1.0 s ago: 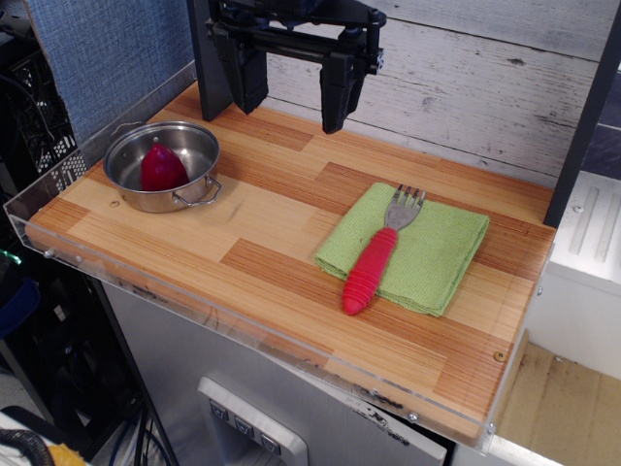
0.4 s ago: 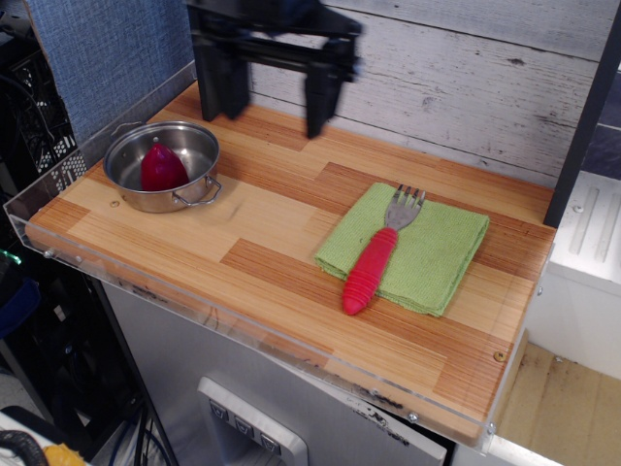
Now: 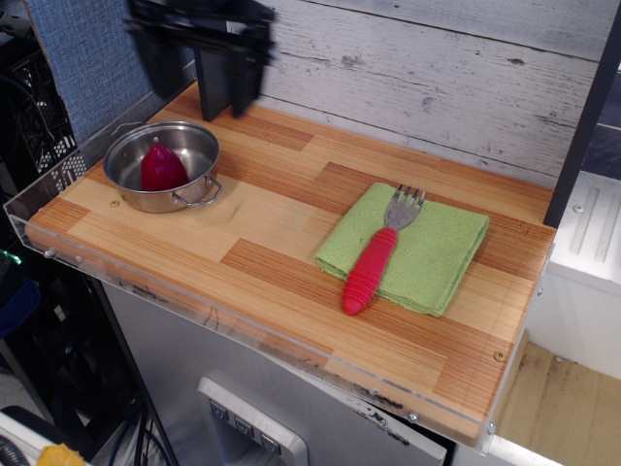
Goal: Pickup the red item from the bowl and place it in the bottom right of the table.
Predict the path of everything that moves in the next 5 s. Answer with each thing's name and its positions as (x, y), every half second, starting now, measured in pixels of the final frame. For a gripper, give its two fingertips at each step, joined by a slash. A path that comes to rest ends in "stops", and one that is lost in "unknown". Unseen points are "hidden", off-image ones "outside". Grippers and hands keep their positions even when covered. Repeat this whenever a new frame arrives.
dark red cone-shaped toy vegetable: (164, 172) (164, 172) (164, 172) (164, 172) (159, 171) (162, 151) (173, 70) (314, 143) (483, 282) (460, 335) (388, 331)
black robot gripper: (168, 99)/(239, 116) (153, 116)/(214, 132) (145, 135)/(197, 151) (124, 163)/(174, 181) (123, 183)/(164, 195) (127, 162)/(169, 174) (138, 88)/(196, 91) (270, 159)/(338, 171) (434, 289)/(512, 322) (415, 345)/(490, 376) (346, 347)/(415, 370)

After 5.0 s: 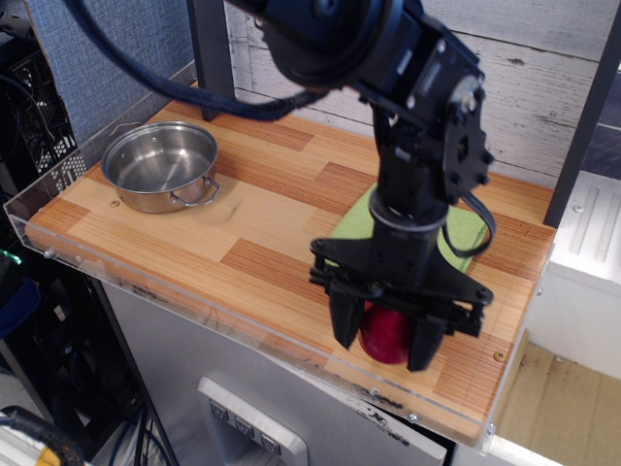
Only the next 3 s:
dark red cone-shaped toy vegetable: (388, 331) (406, 353) (415, 353) stops
black robot gripper: (346, 347)/(415, 370) (359, 363)/(432, 388) (358, 353)/(441, 382) (327, 253)/(418, 278) (278, 131)/(376, 149) (281, 86)/(371, 103) (280, 77)/(364, 95)

